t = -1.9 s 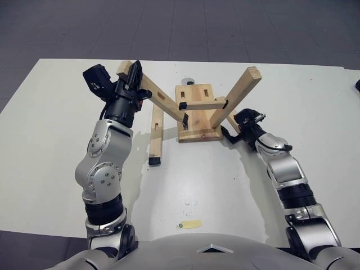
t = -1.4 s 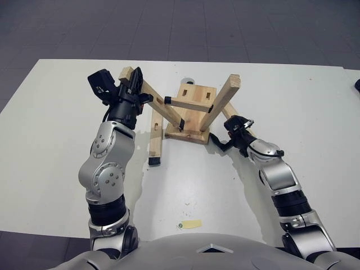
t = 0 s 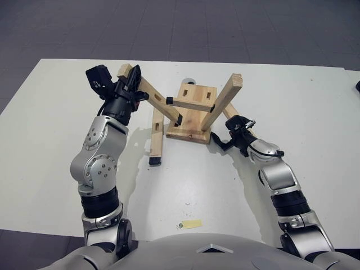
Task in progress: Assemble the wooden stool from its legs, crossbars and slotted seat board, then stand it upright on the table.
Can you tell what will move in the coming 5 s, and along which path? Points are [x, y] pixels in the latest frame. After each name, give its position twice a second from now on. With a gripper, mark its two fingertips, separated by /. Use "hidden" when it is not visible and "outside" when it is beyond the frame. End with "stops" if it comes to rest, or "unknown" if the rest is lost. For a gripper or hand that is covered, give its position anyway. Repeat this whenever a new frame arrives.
wooden stool leg: [150, 94] [150, 95] [146, 96] [145, 89] [146, 91] [147, 93] [149, 94] [153, 94] [157, 94] [159, 94] [160, 94]
left gripper: [127, 68]/[138, 65] [128, 70]/[139, 67] [123, 71]/[132, 70] [119, 63]/[129, 61] [121, 65]/[132, 64] [124, 67]/[136, 66] [129, 69]/[141, 67] [135, 69]/[148, 67] [141, 70]/[155, 67] [145, 70]/[159, 68] [146, 70]/[159, 68]
right gripper: [211, 132]/[239, 118] [211, 132]/[239, 118] [212, 132]/[240, 119] [212, 132]/[240, 119] [212, 132]/[240, 119] [212, 132]/[240, 119] [206, 123]/[236, 106] [192, 99]/[224, 75] [178, 76]/[213, 43] [173, 63]/[202, 34] [176, 57]/[192, 40]

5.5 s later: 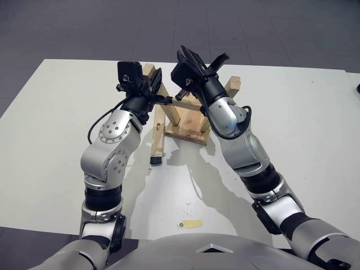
left gripper: [147, 70]/[160, 68] [148, 70]/[161, 68] [148, 70]/[162, 68] [146, 69]/[162, 67] [130, 63]/[157, 63] outside outside outside [137, 30]/[178, 32] outside outside
right gripper: [178, 51]/[182, 46] [180, 41]/[186, 35] [182, 31]/[190, 25] [182, 22]/[196, 14] [177, 19]/[209, 2] [189, 12]/[234, 0] [197, 11]/[244, 0] [204, 12]/[250, 0] [211, 8]/[258, 0] [197, 2]/[247, 0] [137, 101]/[161, 72]

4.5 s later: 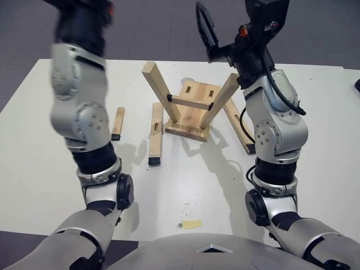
slotted wooden seat board: [194, 111] [194, 111] [194, 111] [197, 115] [200, 120] [200, 120] [197, 121] [190, 122] [182, 123] [179, 123] [179, 123]
wooden stool leg: [161, 91] [163, 91] [162, 91] [173, 102] [191, 118] [191, 118] [191, 118] [190, 120] stops
wooden stool leg: [222, 101] [224, 101] [223, 101] [233, 100] [248, 100] [248, 100] [245, 98] [236, 94] [228, 90] [224, 88] [224, 88]
wooden crossbar with two black ends: [191, 103] [192, 103] [192, 103] [202, 108] [217, 115] [217, 115] [215, 114] [211, 111] [208, 109] stops
wooden stool leg: [156, 134] [156, 134] [156, 134] [156, 134] [155, 134] [155, 134] [154, 134] [151, 136] [148, 137] stops
left gripper: outside outside [58, 17]/[90, 0] [63, 21]/[95, 0] [69, 22]/[103, 2] [76, 26]/[110, 4] [88, 27]/[122, 6] [87, 26]/[122, 6] [87, 26]/[121, 6] [86, 29]/[121, 8] [91, 31]/[125, 11]
right gripper: [197, 2]/[247, 0] [137, 101]/[161, 72] [152, 88]/[169, 73] [168, 105]/[177, 90] [194, 120]/[203, 90] [190, 112]/[206, 74] [184, 119]/[200, 94] [199, 120]/[208, 102] [214, 120]/[217, 109] [211, 128]/[213, 109] [181, 134]/[189, 101]

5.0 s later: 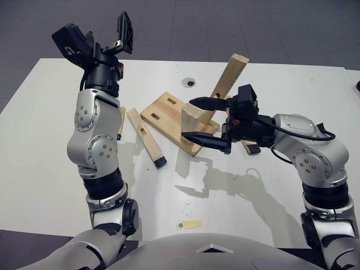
slotted wooden seat board: [179, 123] [179, 124] [178, 117] [177, 110] [177, 109] [177, 109] [178, 110] [182, 116] [185, 121] [187, 130] [187, 138]
wooden stool leg: [190, 123] [188, 124] [194, 113] [200, 102] [202, 100] [202, 100] [206, 100] [221, 100] [236, 100] [244, 94] [246, 85]
wooden stool leg: [224, 88] [224, 89] [221, 78] [217, 67] [216, 65] [217, 65] [217, 66] [215, 67] [214, 68] [204, 71] [190, 74]
wooden crossbar with two black ends: [206, 107] [206, 108] [207, 96] [207, 84] [208, 82] [208, 82] [210, 82] [216, 86] [222, 90] [219, 91] [213, 90]
wooden stool leg: [146, 138] [146, 138] [138, 149] [130, 159] [129, 161] [129, 161] [129, 161] [129, 161] [129, 161] [127, 164] [125, 167]
left gripper: [91, 31]/[125, 11] [91, 32]/[125, 12] [80, 33]/[113, 12] [70, 34]/[102, 11] [66, 34]/[98, 11] [65, 35]/[96, 12] [64, 35]/[95, 11] [61, 34]/[93, 10] [59, 34]/[91, 8] [57, 34]/[89, 8] [56, 35]/[87, 9]
right gripper: [181, 134]/[189, 101] [183, 127]/[193, 109] [201, 114]/[209, 94] [219, 102]/[224, 79] [198, 101]/[209, 80] [167, 104]/[188, 86] [143, 107]/[170, 91] [147, 115]/[169, 98] [150, 123]/[169, 105] [157, 139]/[172, 118] [171, 155]/[182, 130]

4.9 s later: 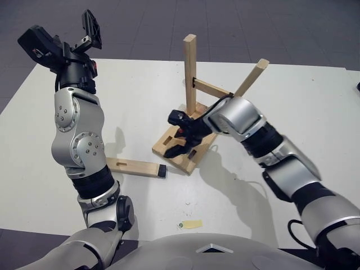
slotted wooden seat board: [187, 138] [188, 138] [191, 128] [190, 126] stops
wooden stool leg: [246, 86] [245, 85] [236, 72] [233, 72] stops
wooden stool leg: [191, 74] [189, 74] [184, 68] [182, 66] stops
wooden crossbar with two black ends: [213, 90] [212, 90] [208, 79] [206, 77] [204, 75] stops
wooden crossbar with one black end: hidden hidden hidden hidden hidden hidden [74, 152] [74, 151] [76, 150] [98, 109] [133, 41]
left gripper: [56, 35]/[88, 9] [54, 35]/[86, 9] [58, 40]/[90, 16] [59, 60]/[94, 45] [60, 81]/[97, 74] [59, 113]/[94, 110] [56, 144]/[86, 139] [61, 147]/[84, 143] [67, 147]/[81, 144] [90, 106]/[103, 106] [125, 38]/[140, 42]
right gripper: [164, 156]/[176, 131] [198, 151]/[206, 126] [210, 134]/[217, 110] [218, 126]/[233, 105] [225, 118]/[248, 99] [235, 96]/[264, 80] [239, 65]/[272, 54] [234, 54]/[266, 45] [228, 45]/[261, 38] [206, 27]/[233, 23] [172, 5]/[191, 4]

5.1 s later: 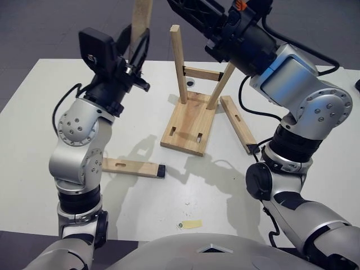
slotted wooden seat board: [190, 124] [190, 124] [190, 124] [190, 124] [190, 124] [190, 124] [190, 124] [198, 124] [201, 124] stops
wooden crossbar with one black end: [141, 27] [161, 31] [161, 33] [161, 35] [215, 28] [283, 19] [290, 51] [267, 85] [255, 96] [254, 102] [256, 101]
left gripper: [132, 24]/[148, 29] [154, 27]/[169, 37] [154, 29]/[169, 35] [153, 33]/[169, 40] [141, 69]/[164, 75] [127, 113]/[157, 118] [128, 128]/[159, 136] [144, 132]/[173, 141] [129, 103]/[162, 108] [98, 64]/[134, 61] [108, 61]/[143, 60]
right gripper: [165, 0]/[183, 0] [150, 11]/[163, 5] [157, 0]/[167, 0] [160, 0]/[168, 0] [223, 0]/[233, 0] [301, 0]/[313, 0] [306, 30]/[316, 30] [275, 65]/[285, 65] [263, 77]/[272, 78] [264, 84]/[272, 85] [266, 84]/[274, 86]

